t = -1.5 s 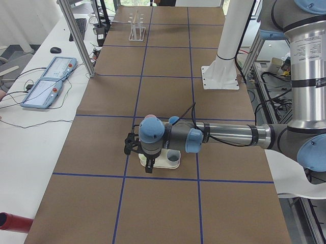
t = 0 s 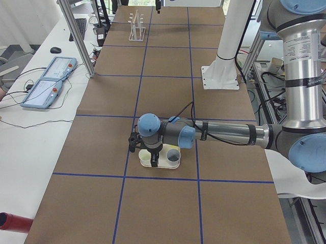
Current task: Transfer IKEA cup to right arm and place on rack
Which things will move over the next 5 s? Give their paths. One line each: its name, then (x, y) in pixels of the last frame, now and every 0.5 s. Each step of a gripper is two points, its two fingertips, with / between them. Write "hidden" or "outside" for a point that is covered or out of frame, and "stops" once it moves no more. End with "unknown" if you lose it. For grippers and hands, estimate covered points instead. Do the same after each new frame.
grey cup: (174, 157) (174, 157) (174, 157) (174, 157) (174, 157) hidden hidden hidden hidden (143, 87) hidden
robot's left gripper: (156, 163)/(158, 146) (164, 169)/(165, 152) (174, 171)/(176, 155) (177, 173)/(179, 157) (174, 172)/(176, 158) (173, 170)/(175, 159) (172, 161)/(172, 160) (161, 151)/(161, 150) (149, 110)/(149, 109) (154, 76)/(154, 75) (158, 52)/(158, 52)
robot's right gripper: (159, 14)/(157, 11) (160, 17)/(158, 14) (160, 19)/(159, 16) (161, 20)/(159, 17) (161, 20)/(159, 17) (161, 21)/(159, 18) (161, 21)/(159, 18) (155, 23)/(154, 20) (147, 28)/(147, 25) (145, 36)/(147, 37) (149, 33)/(152, 40)

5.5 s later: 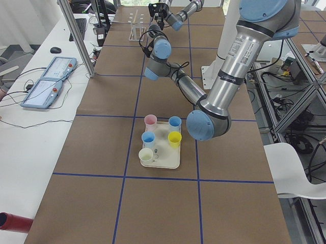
grey cup: (154, 31) (158, 26) (163, 22) (165, 19) (167, 19) (168, 19) (166, 19) (163, 20) (157, 22) (141, 25) (135, 18)
robot's left gripper: (158, 36)/(158, 36) (167, 25)/(166, 25) (170, 23)/(169, 23) (173, 23)/(172, 22) (174, 22)/(174, 22) (175, 22)/(175, 22) (175, 21)/(174, 21) (175, 23)/(167, 20) (169, 36)/(159, 29) (160, 53)/(153, 42) (158, 61)/(152, 50)
robot's right gripper: (156, 21)/(158, 32) (160, 12)/(162, 26) (161, 10)/(163, 25) (161, 10)/(163, 24) (162, 11)/(164, 25) (162, 12)/(164, 25) (164, 14)/(165, 24) (162, 13)/(164, 23) (154, 17)/(155, 27) (138, 21)/(138, 27) (131, 16)/(131, 17)

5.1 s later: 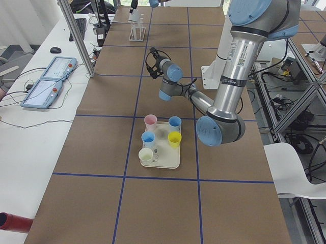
grey cup: (134, 17) (136, 16) (138, 14) (143, 15) (145, 17) (144, 18) (143, 20) (142, 22) (142, 23) stops
robot's left gripper: (158, 61)/(152, 50) (158, 63)/(152, 52) (158, 64)/(151, 53) (158, 65)/(151, 54) (158, 66)/(151, 55) (158, 66)/(151, 55) (158, 66)/(151, 55) (158, 66)/(151, 55) (158, 66)/(151, 55) (158, 72)/(151, 60) (158, 94)/(153, 80)
robot's right gripper: (131, 14)/(132, 15) (132, 13)/(133, 13) (135, 13)/(135, 12) (143, 14)/(142, 12) (145, 17)/(144, 14) (142, 18)/(141, 15) (140, 19)/(140, 16) (141, 22)/(140, 19) stops

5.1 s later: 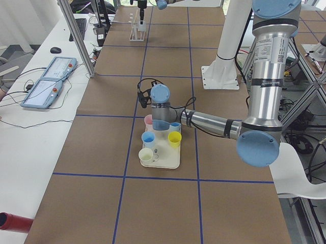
yellow cup: (174, 139) (174, 139) (174, 139) (174, 139) (174, 139) (174, 139) (171, 137) (169, 136) (165, 125) (158, 88) (156, 58)
robot's left gripper: (160, 102)/(155, 88) (165, 128)/(163, 113) (163, 142)/(161, 127) (165, 148)/(164, 133) (173, 154)/(172, 139) (176, 152)/(175, 138) (177, 148)/(177, 142) (172, 147)/(172, 147) (168, 133)/(168, 132) (157, 97)/(157, 96) (159, 62)/(159, 62)
robot's right gripper: (142, 25)/(142, 21) (143, 27)/(143, 23) (143, 28)/(143, 24) (144, 28)/(144, 25) (144, 29)/(144, 25) (145, 30)/(144, 26) (145, 31)/(145, 27) (145, 31)/(145, 27) (143, 31)/(143, 27) (143, 32)/(144, 30) (144, 27)/(147, 31)

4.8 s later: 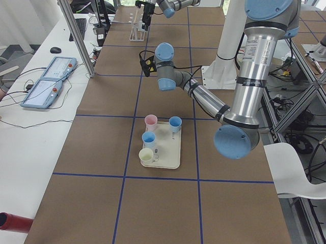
yellow cup: (154, 63) (160, 47) (167, 35) (173, 30) (176, 26) (177, 25) (177, 24) (177, 24) (172, 23) (162, 18) (152, 14)
robot's left gripper: (157, 70)/(157, 70) (166, 50)/(166, 50) (171, 38)/(170, 38) (179, 33)/(179, 32) (180, 29)/(180, 29) (180, 28)/(180, 27) (181, 27)/(181, 27) (181, 28)/(181, 27) (181, 28)/(180, 27) (177, 36)/(170, 28) (163, 53)/(157, 42)
robot's right gripper: (143, 30)/(146, 31) (148, 21)/(151, 27) (158, 16)/(159, 25) (167, 16)/(168, 27) (174, 16)/(174, 29) (176, 15)/(176, 28) (176, 15)/(177, 29) (176, 16)/(177, 28) (177, 18)/(177, 27) (170, 15)/(170, 25) (154, 12)/(154, 18)

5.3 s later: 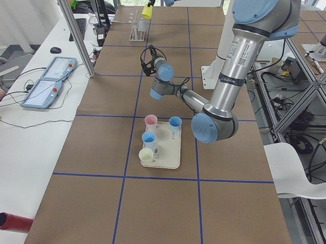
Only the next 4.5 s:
yellow cup: (147, 12) (145, 9) (146, 9) (145, 11) (143, 13) (143, 15) (143, 17) (142, 19) (142, 21) (142, 23)
robot's left gripper: (156, 60)/(151, 48) (145, 70)/(141, 57) (138, 85)/(134, 71) (138, 92)/(135, 77) (138, 92)/(135, 78) (138, 92)/(135, 78) (138, 91)/(135, 77) (138, 91)/(135, 77) (136, 93)/(133, 78) (139, 108)/(138, 93)
robot's right gripper: (148, 8)/(149, 11) (146, 7)/(146, 7) (146, 6)/(146, 5) (146, 11)/(146, 9) (143, 12)/(144, 10) (143, 14)/(143, 12) (143, 16)/(144, 14) (143, 18)/(143, 16) (141, 19)/(141, 16) (140, 20)/(140, 16)

